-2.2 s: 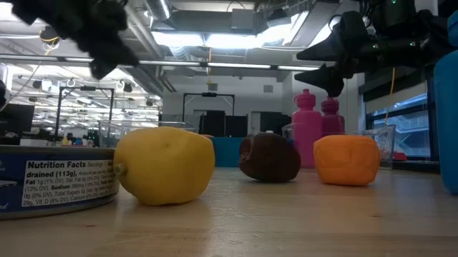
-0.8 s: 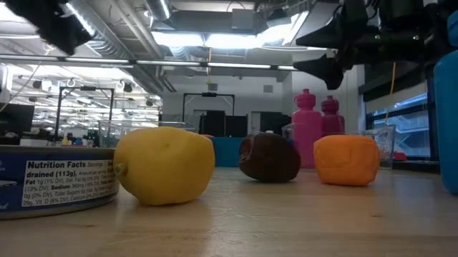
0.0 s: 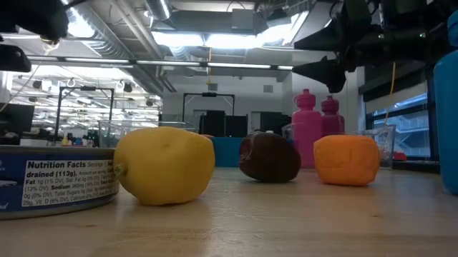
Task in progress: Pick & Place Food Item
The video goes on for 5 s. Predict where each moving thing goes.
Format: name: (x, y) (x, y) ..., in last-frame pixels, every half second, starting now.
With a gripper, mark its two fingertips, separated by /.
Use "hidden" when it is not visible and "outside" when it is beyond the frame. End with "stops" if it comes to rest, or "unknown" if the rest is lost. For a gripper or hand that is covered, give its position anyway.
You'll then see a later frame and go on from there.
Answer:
robot's right gripper: (293, 47)/(292, 71) (292, 56)/(290, 79) (295, 53)/(290, 77) (297, 55)/(291, 77) (297, 56)/(290, 77) (297, 57)/(290, 77) (298, 56)/(290, 76) (298, 58)/(290, 78) stops

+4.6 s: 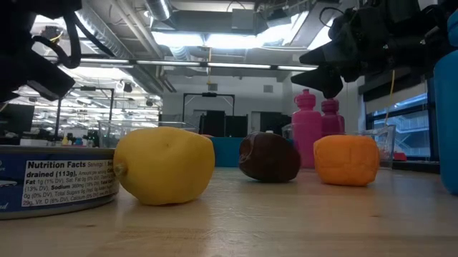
round orange fruit: hidden hidden hidden (6, 102) (97, 44) (142, 42) (182, 48) (196, 41) (200, 33) (198, 24) (201, 14)
robot's left gripper: outside outside outside (0, 108)/(6, 93) (111, 55)/(115, 30) (152, 45)/(156, 40) (189, 42)/(192, 51) (205, 31)/(207, 41) (207, 26)/(210, 35) (208, 25)/(212, 35) (217, 30)/(219, 38)
robot's right gripper: (299, 61)/(291, 80) (299, 61)/(291, 81) (299, 61)/(291, 81) (299, 61)/(291, 81) (298, 57)/(290, 78) (284, 37)/(278, 61) (258, 20)/(251, 53) (232, 39)/(226, 73) (217, 22)/(207, 56) (212, 5)/(199, 40) outside/(200, 26)

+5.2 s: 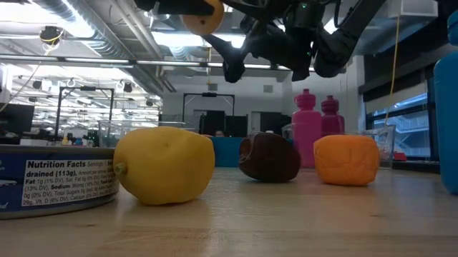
round orange fruit: (202, 11) (205, 19) (210, 25) (215, 32) (219, 35) (220, 31) (221, 30) (224, 29) (233, 27) (244, 64) (233, 82)
robot's left gripper: (217, 30)/(219, 38) (217, 31)/(220, 39) (217, 33)/(219, 42) (221, 26)/(224, 37) (225, 28)/(229, 41) (225, 24)/(229, 37) (224, 10)/(233, 17) outside outside (147, 21)/(158, 17) (136, 51)/(149, 48)
robot's right gripper: outside/(200, 25) outside/(200, 37) outside/(199, 40) (214, 3)/(199, 44) (214, 5)/(199, 43) (214, 5)/(199, 43) outside/(202, 30) (221, 3)/(204, 37) (230, 1)/(216, 33) (232, 51)/(235, 69) (220, 78)/(227, 87)

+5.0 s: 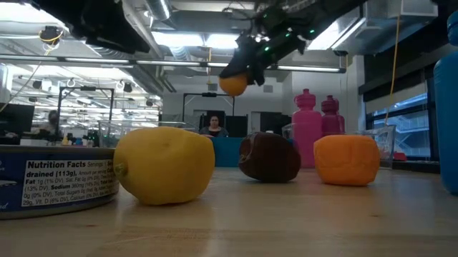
round orange fruit: (233, 82) (220, 104) (217, 114) (215, 120) (213, 125) (213, 128) (213, 128) (213, 128) (211, 139) hidden hidden
robot's right gripper: (220, 78)/(227, 87) (207, 103)/(215, 111) (204, 111)/(212, 118) (201, 117)/(210, 124) (200, 125)/(210, 130) (200, 130)/(210, 133) (199, 129)/(211, 134) (199, 128)/(210, 133) (198, 128)/(210, 132) (198, 127)/(210, 132) (202, 78)/(213, 88)

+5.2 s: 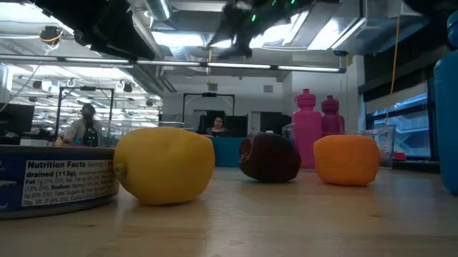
robot's left gripper: (140, 58)/(154, 56) (140, 56)/(154, 56) (140, 58)/(153, 58) (142, 60)/(152, 61) (146, 68)/(154, 65) (166, 69)/(172, 64) (174, 73)/(178, 61) (165, 122)/(174, 107) (152, 152)/(167, 138) (156, 174)/(171, 167) (152, 181)/(163, 179)
robot's right gripper: (208, 45)/(217, 58) outside/(240, 14) outside/(285, 23) (294, 11)/(291, 41) (280, 20)/(279, 50) outside/(272, 17) outside/(295, 14) (307, 12)/(296, 35) (295, 50)/(285, 63) (278, 62)/(272, 72) (278, 62)/(271, 72)

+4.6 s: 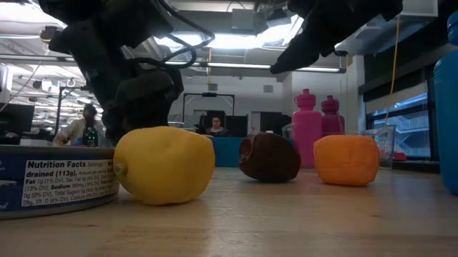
round orange fruit: hidden hidden hidden hidden (193, 66) (201, 57) (213, 49) (228, 54) stops
orange toy carrot piece: hidden hidden hidden hidden (193, 66) (201, 57) (213, 49) (228, 54) stops
robot's left gripper: (153, 179)/(168, 175) (152, 181)/(162, 179) (155, 180)/(160, 180) (179, 116)/(184, 111) (191, 79)/(195, 73) (195, 70)/(199, 68) (205, 58)/(208, 62) (219, 59)/(220, 64) stops
robot's right gripper: (278, 62)/(272, 73) (278, 62)/(271, 72) (276, 59)/(270, 71) (264, 55)/(266, 63) (278, 42)/(279, 60) (291, 2)/(281, 38) (274, 23)/(265, 60) (249, 31)/(243, 68) (232, 29)/(226, 65) (230, 31)/(225, 63) (229, 37)/(226, 59)

